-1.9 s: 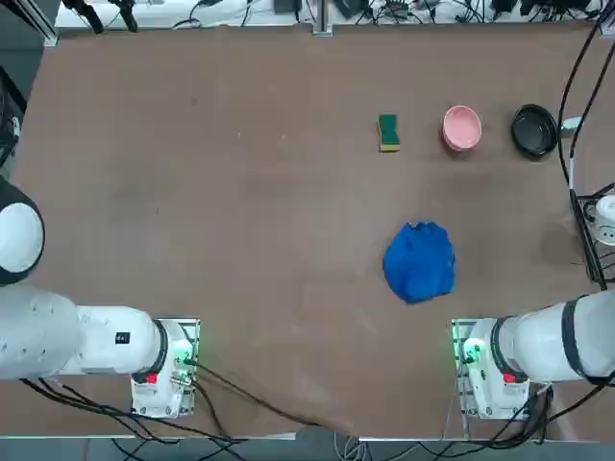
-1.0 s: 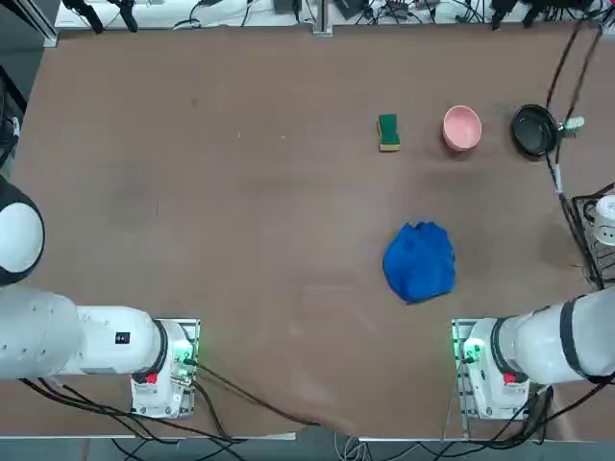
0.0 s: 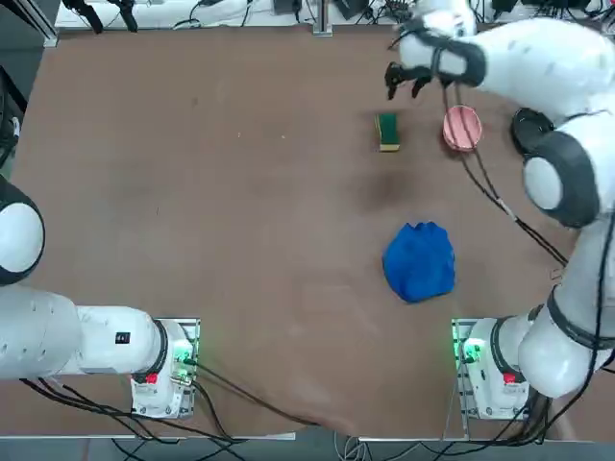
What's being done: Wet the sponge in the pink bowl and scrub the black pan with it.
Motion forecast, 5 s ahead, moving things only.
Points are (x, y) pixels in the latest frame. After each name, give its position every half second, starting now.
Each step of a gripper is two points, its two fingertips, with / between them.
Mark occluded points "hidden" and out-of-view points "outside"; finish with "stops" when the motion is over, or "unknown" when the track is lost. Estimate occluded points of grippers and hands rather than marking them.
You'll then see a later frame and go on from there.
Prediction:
green and yellow sponge: (388, 133) (388, 133) (389, 133) (391, 133) (415, 122) (449, 111) (467, 116) (465, 123) (462, 131) (474, 120) (510, 114)
right gripper: (390, 99)/(414, 96) (380, 123)/(403, 120) (380, 132)/(400, 129) (386, 133)/(398, 132) (411, 121)/(419, 120) (444, 110)/(452, 111) (462, 115)/(470, 116) (459, 122)/(467, 123) (456, 129)/(464, 131) (469, 116)/(476, 118) (507, 110)/(513, 113)

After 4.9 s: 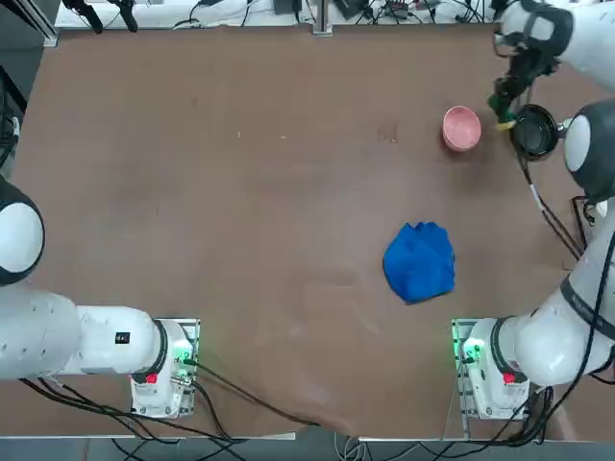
green and yellow sponge: (502, 111) (535, 124) (547, 132) (541, 126) (535, 130) (535, 137) (544, 133) (538, 126) (529, 129) (536, 134) (543, 134)
right gripper: (498, 108)/(504, 110) (533, 117)/(539, 122) (546, 124)/(551, 130) (539, 118)/(545, 123) (533, 122)/(540, 127) (534, 129)/(541, 134) (542, 126)/(549, 132) (535, 120)/(542, 125) (526, 122)/(533, 126) (535, 127)/(542, 132) (543, 127)/(549, 132)

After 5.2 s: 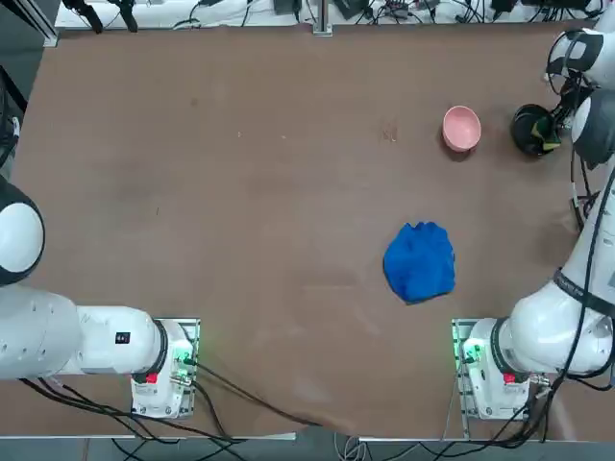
green and yellow sponge: (546, 133) (533, 123) (526, 132) (533, 130) (540, 128) (532, 124) (523, 111) (517, 89) (470, 79) (420, 103) (398, 135)
right gripper: (546, 126)/(552, 132) (530, 116)/(537, 121) (524, 124)/(530, 129) (531, 123)/(538, 128) (539, 121)/(545, 127) (530, 117)/(536, 122) (520, 104)/(527, 108) (515, 82)/(521, 85) (466, 73)/(473, 76) (416, 99)/(424, 100) (394, 134)/(403, 134)

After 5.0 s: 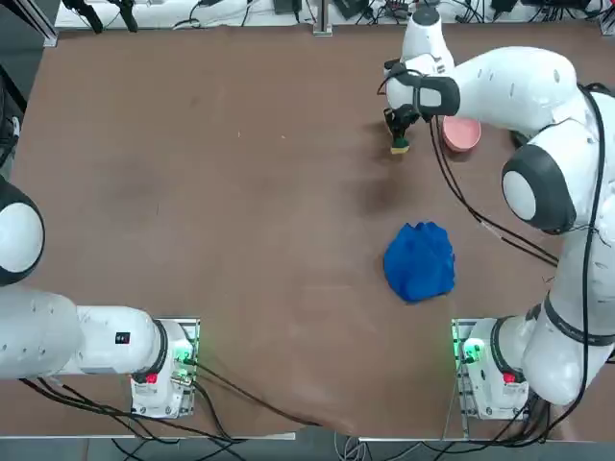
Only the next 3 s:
right gripper: (394, 134)/(403, 134) (385, 136)/(394, 136) (384, 138)/(396, 137) (382, 122)/(403, 120) (416, 68)/(441, 65) (462, 33)/(490, 29) (489, 21)/(512, 21)

